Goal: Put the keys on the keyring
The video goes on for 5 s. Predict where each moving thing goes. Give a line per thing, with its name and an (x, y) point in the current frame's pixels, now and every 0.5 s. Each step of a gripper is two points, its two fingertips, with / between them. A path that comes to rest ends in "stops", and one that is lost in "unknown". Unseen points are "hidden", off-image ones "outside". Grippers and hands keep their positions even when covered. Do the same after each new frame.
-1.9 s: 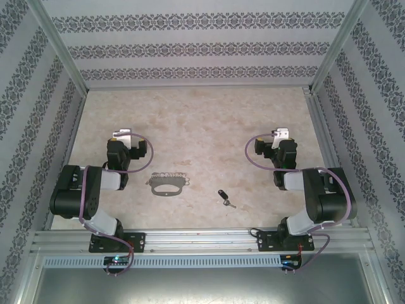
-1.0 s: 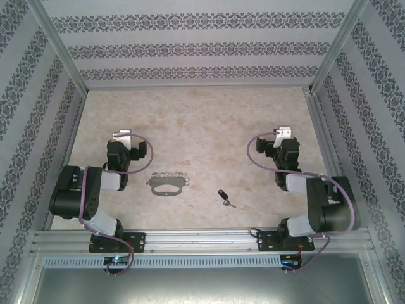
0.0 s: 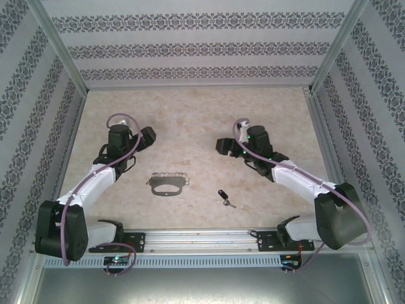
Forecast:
grey metal keyring plate with small rings: (168, 184) (168, 184) (168, 184) (168, 184) (167, 184) (167, 184) (166, 184) (166, 184) (166, 184) (162, 185) (152, 187)
robot's left gripper: (133, 141)/(151, 132) (147, 152)/(165, 144) (146, 153)/(164, 144) (146, 155)/(164, 146) (146, 155)/(164, 146) (147, 155)/(164, 146) stops
robot's right gripper: (218, 142)/(232, 143) (194, 175)/(206, 170) (185, 185)/(193, 179) (185, 188)/(193, 183) (179, 185)/(187, 180) (183, 186)/(190, 181) (185, 186)/(191, 181) (184, 185)/(190, 180) (184, 183)/(189, 178) (184, 180)/(187, 178) (184, 178)/(185, 178)

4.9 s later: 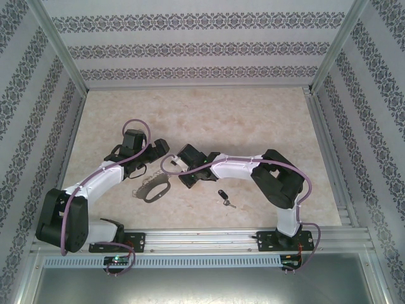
robot's left gripper: (149, 158)/(166, 148) (151, 160)/(166, 152) (164, 173)/(173, 175) (167, 172)/(170, 174) (161, 179)/(165, 181) (162, 176)/(167, 178) (162, 176)/(166, 178) (160, 168)/(171, 166) (167, 179)/(172, 173) (161, 181)/(163, 175) (161, 179)/(162, 173)
robot's right gripper: (184, 178)/(185, 178) (186, 176)/(192, 172) (187, 166)/(205, 159) (200, 161)/(218, 161) (201, 161)/(218, 161) (201, 161)/(218, 161) (200, 160)/(218, 161) (202, 157)/(219, 158) (204, 153)/(221, 156) stops

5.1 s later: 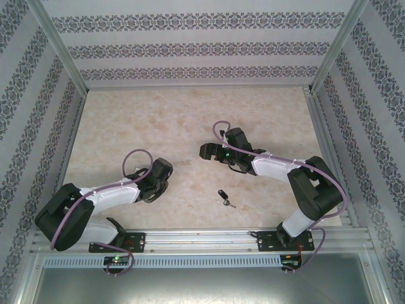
grey metal keyring plate with small rings: (151, 187) (153, 186) (155, 184) (159, 178) (178, 149) (190, 149) (200, 146) (204, 145) (206, 144) stops
robot's left gripper: (162, 180)/(164, 173) (162, 178)/(163, 172) (164, 174)/(164, 170) (168, 170)/(168, 169) (185, 140)/(185, 139) (194, 139)/(194, 139) (200, 137)/(200, 136) (203, 135)/(203, 134) (205, 133)/(206, 132) (208, 132)/(208, 131) (209, 130)/(209, 130)
robot's right gripper: (202, 151)/(219, 155) (202, 152)/(219, 155) (202, 152)/(219, 156) (202, 152)/(219, 156) (204, 147)/(217, 148) (208, 143)/(216, 140) (208, 143)/(214, 141) (204, 142)/(210, 139) (216, 135)/(221, 133) (217, 130)/(220, 132) (214, 135)/(216, 138)

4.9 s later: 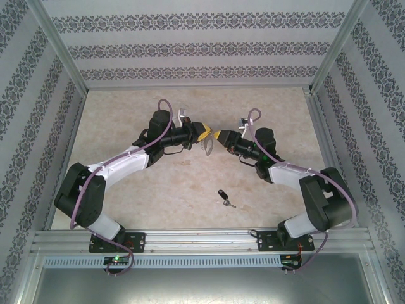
robot's right gripper: (215, 135)/(217, 138) (220, 133)/(222, 137) (216, 133)/(217, 137) (218, 136)/(222, 137) (212, 139)/(217, 141) (208, 135)/(212, 138) (206, 133)/(209, 137) (206, 133)/(208, 135) (204, 135)/(206, 137) (207, 138)/(209, 141) (218, 137)/(224, 138)

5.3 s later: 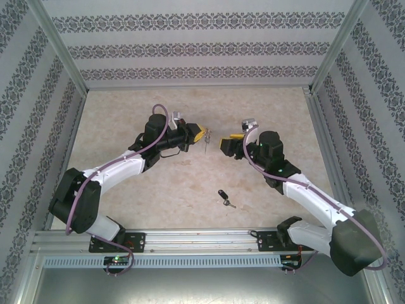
grey metal keyring plate with small rings: (208, 140) (208, 143) (206, 147) (204, 146) (203, 149) (208, 182) stops
robot's left gripper: (204, 131)/(204, 130) (205, 132)/(205, 131) (205, 133)/(205, 132) (205, 132)/(205, 132) (205, 133)/(206, 128) (206, 130)/(207, 126) (189, 146)/(195, 139) (187, 190)/(193, 185) (200, 201)/(206, 197) (205, 199)/(209, 196) (204, 197)/(207, 194)
robot's right gripper: (221, 139)/(230, 137) (213, 145)/(221, 140) (207, 138)/(213, 134) (209, 137)/(209, 137) (209, 138)/(209, 138) (213, 136)/(215, 135) (219, 160)/(229, 159) (228, 153)/(248, 157) (232, 152)/(250, 158) (233, 150)/(250, 156) (233, 149)/(250, 155)

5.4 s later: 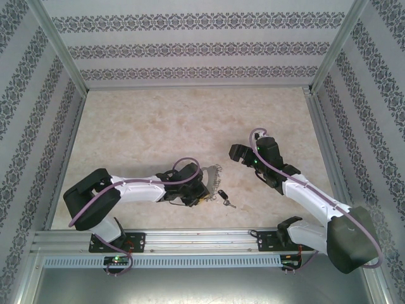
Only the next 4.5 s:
grey metal keyring plate with small rings: (208, 182) (209, 182) (210, 179) (210, 164) (211, 159) (209, 160) (212, 161) stops
robot's left gripper: (204, 198)/(207, 196) (205, 200)/(205, 199) (209, 193)/(209, 192) (211, 172)/(211, 171) (210, 160)/(210, 159) (209, 155)/(209, 155) (211, 152)/(211, 151) stops
robot's right gripper: (233, 149)/(251, 155) (233, 149)/(250, 155) (228, 158)/(239, 160) (218, 161)/(225, 159) (209, 169)/(214, 167) (209, 155)/(215, 153) (214, 149)/(220, 147) (216, 150)/(222, 147) (211, 159)/(218, 155) (211, 156)/(215, 153)

